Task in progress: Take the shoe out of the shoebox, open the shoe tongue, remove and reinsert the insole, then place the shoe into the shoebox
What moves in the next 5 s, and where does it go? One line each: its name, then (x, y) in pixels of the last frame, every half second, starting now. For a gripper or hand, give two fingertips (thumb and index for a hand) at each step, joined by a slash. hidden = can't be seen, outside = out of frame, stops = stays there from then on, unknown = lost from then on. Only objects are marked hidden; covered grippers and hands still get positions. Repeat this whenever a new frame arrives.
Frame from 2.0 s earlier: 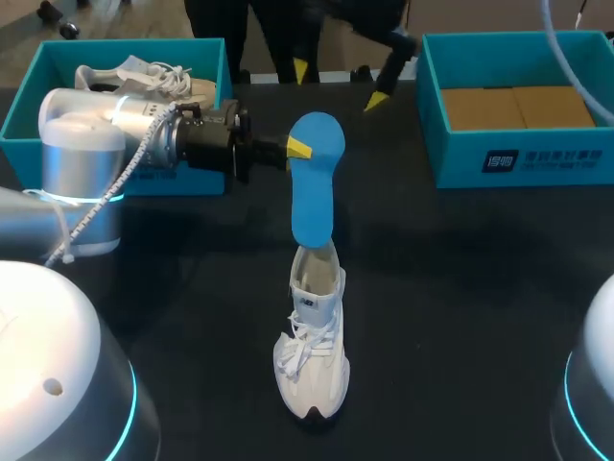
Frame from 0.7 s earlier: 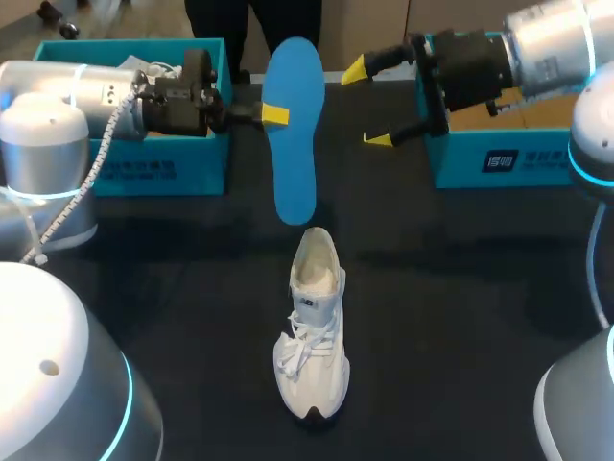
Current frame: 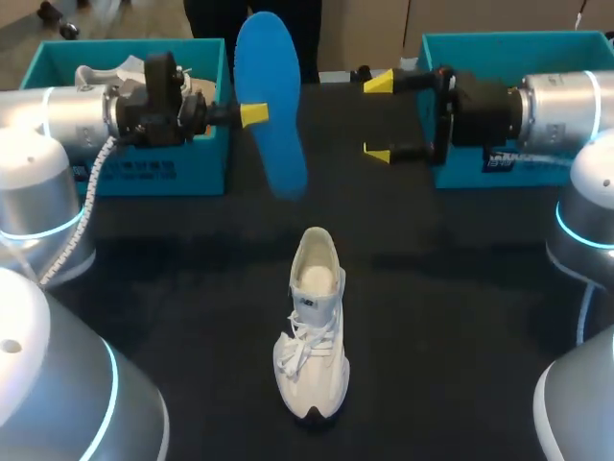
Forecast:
black and blue insole: (272, 97) (272, 89) (274, 93) (277, 113) (280, 133) (290, 137) (296, 140) (301, 140) (309, 140) stops
robot's left gripper: (267, 109)/(267, 111) (270, 101)/(270, 104) (270, 111)/(270, 114) (270, 122)/(270, 126) (274, 125)/(274, 128) (281, 131)/(281, 133) (290, 132)/(290, 134) (294, 133)/(294, 135) (303, 132)/(302, 135) stops
robot's right gripper: (364, 92)/(364, 145) (371, 98)/(367, 151) (372, 97)/(367, 151) (371, 97)/(367, 150) (371, 97)/(367, 150) (360, 103)/(361, 153) (336, 118)/(341, 162) (320, 129)/(327, 168) (309, 138)/(314, 162) (313, 145)/(316, 160) (311, 146)/(313, 157)

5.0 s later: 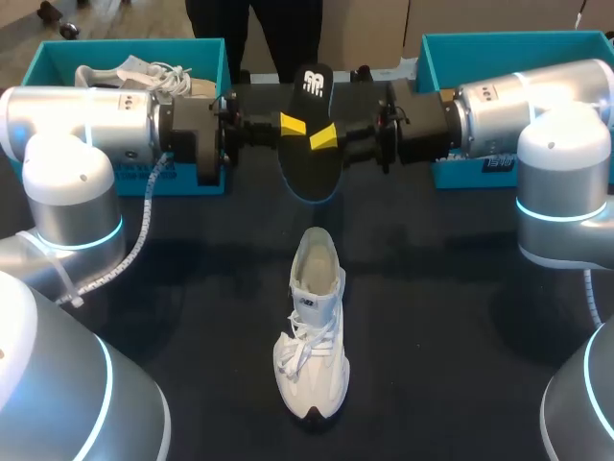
black and blue insole: (311, 139) (312, 140) (314, 141) (322, 142) (330, 143) (333, 143) (337, 147) (338, 154) (333, 162) (327, 169) (324, 175)
robot's left gripper: (304, 131)/(304, 133) (305, 131)/(304, 134) (299, 128)/(297, 145) (277, 116)/(264, 158) (262, 122)/(242, 170) (260, 117)/(234, 169) (258, 150)/(231, 195) (249, 171)/(241, 211) (264, 206)/(250, 250) (268, 215)/(250, 257) (276, 236)/(260, 276)
robot's right gripper: (311, 146)/(313, 157) (312, 150)/(312, 152) (314, 153)/(315, 154) (330, 159)/(330, 160) (333, 158)/(333, 159) (336, 162)/(336, 163) (337, 164)/(337, 164) (340, 177)/(340, 178) (326, 188)/(326, 188) (324, 195)/(324, 195) (324, 205)/(324, 205)

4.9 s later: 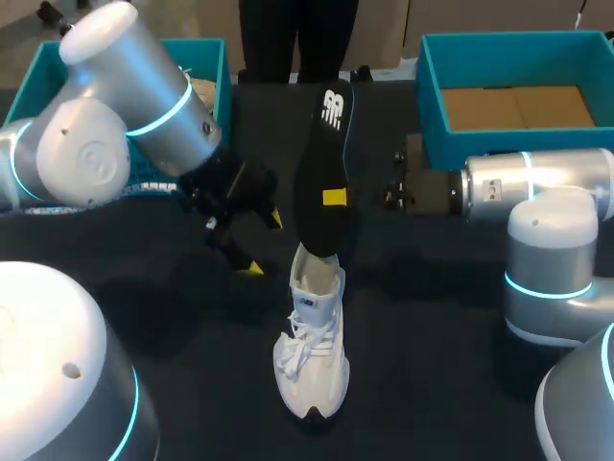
black and blue insole: (324, 174) (322, 181) (319, 183) (318, 184) (320, 188) (324, 195) (324, 198) (324, 202) (325, 207) (324, 218) (319, 231)
robot's left gripper: (275, 231)/(258, 272) (282, 237)/(266, 277) (287, 245)/(271, 285) stops
robot's right gripper: (324, 199)/(324, 199) (322, 206)/(323, 206) (319, 207)/(320, 207) (316, 211)/(316, 210) (319, 215)/(319, 215) (322, 220)/(322, 219) (320, 224)/(321, 224) (321, 226)/(321, 225) (320, 230)/(321, 229) (321, 241)/(321, 240) (317, 255)/(318, 254)

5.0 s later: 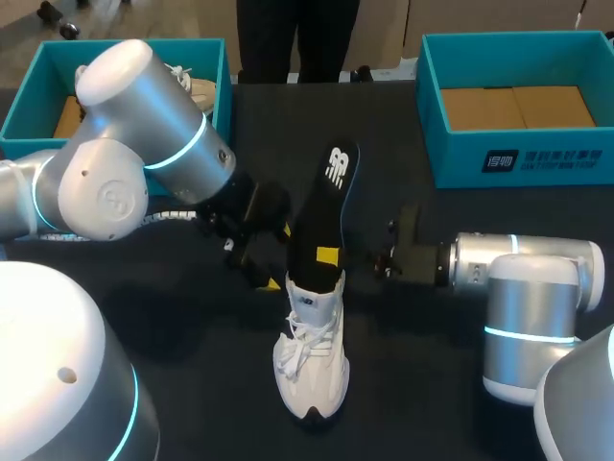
black and blue insole: (319, 231) (319, 249) (315, 251) (314, 249) (315, 246) (316, 245) (315, 252) (313, 270) (310, 279) (310, 279) (313, 284)
robot's right gripper: (317, 255)/(318, 254) (317, 272)/(318, 272) (312, 276)/(313, 275) (310, 272)/(312, 270) (306, 259)/(308, 256) (307, 234)/(308, 232) (307, 240)/(307, 239) (304, 266)/(304, 266) (300, 273)/(301, 272) (297, 253)/(300, 251) (305, 251)/(305, 251)

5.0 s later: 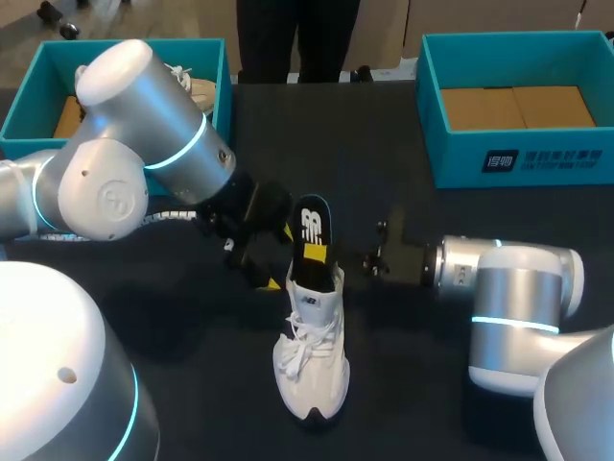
black and blue insole: (313, 284) (310, 305) (311, 304) (312, 305) (311, 315) (310, 321) (310, 325) stops
robot's right gripper: (305, 251)/(305, 251) (301, 277)/(301, 277) (300, 265)/(304, 262) (308, 253)/(309, 253) (304, 277)/(304, 277) (304, 262)/(309, 259) (307, 267)/(308, 267) (305, 270)/(309, 268) (307, 259)/(313, 256) (309, 265)/(310, 265) (308, 246)/(322, 239)

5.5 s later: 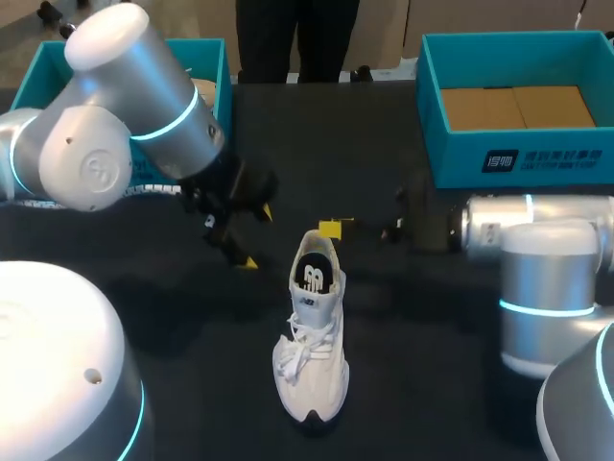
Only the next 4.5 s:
human hand: outside outside outside (272, 8)/(262, 12) (255, 12)/(249, 24) (248, 17)/(245, 36) outside outside outside outside
robot's left gripper: (264, 223)/(252, 265) (246, 206)/(235, 247) (219, 188)/(208, 226) (196, 174)/(185, 212) (178, 158)/(151, 192) (153, 138)/(119, 168) (154, 134)/(120, 163) (147, 131)/(112, 159) stops
robot's right gripper: (320, 230)/(331, 227) (349, 205)/(358, 209) (366, 188)/(379, 194) (378, 183)/(378, 183) (357, 196)/(357, 196) (330, 222)/(330, 222) (322, 227)/(322, 227) (315, 251)/(315, 251) (315, 268)/(315, 268) (310, 286)/(310, 286)

